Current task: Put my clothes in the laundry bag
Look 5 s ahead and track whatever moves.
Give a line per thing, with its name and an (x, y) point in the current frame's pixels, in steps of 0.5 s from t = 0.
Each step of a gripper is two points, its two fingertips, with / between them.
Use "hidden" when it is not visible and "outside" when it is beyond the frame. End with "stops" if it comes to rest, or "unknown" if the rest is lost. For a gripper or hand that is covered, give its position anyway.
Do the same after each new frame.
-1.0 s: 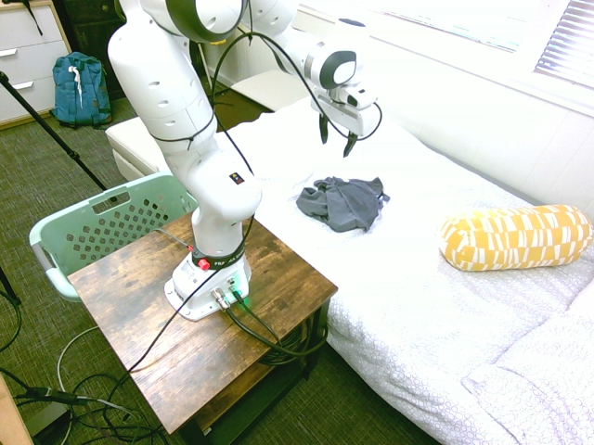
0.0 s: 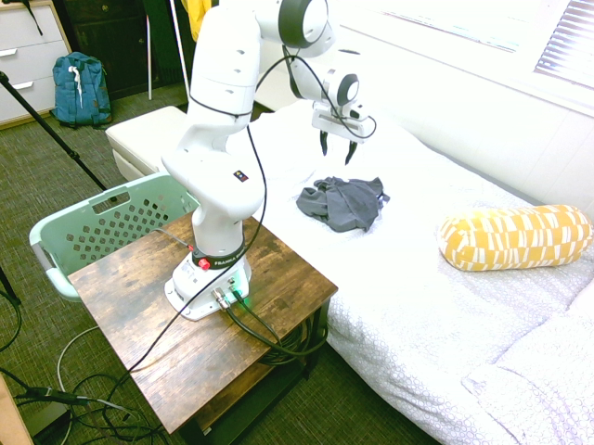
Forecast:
dark gray garment: (343, 203) (343, 203) (343, 202) (345, 202) (346, 202) (347, 202) (347, 201) (337, 196) (309, 185) (265, 186) (187, 212)
robot gripper: (325, 156)/(346, 165) (327, 182)/(347, 191) (320, 203)/(339, 211) (326, 203)/(343, 211) (332, 204)/(341, 209) (335, 206)/(340, 208) (335, 198)/(341, 200) (323, 180)/(330, 182) (285, 166)/(291, 166) (236, 165)/(243, 164) (167, 191)/(177, 189)

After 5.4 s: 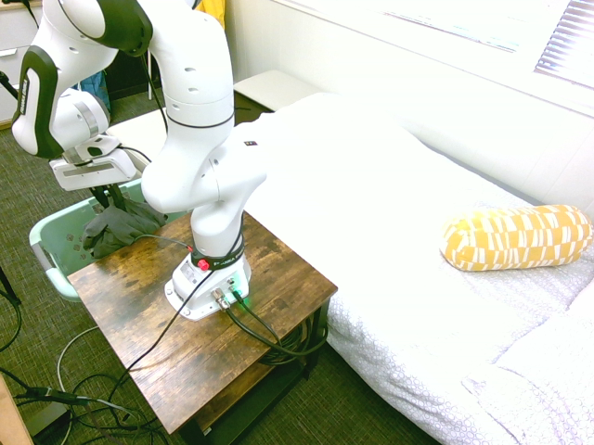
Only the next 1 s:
robot gripper: (111, 212)/(123, 210) (117, 211)/(135, 208) (157, 185)/(177, 184)

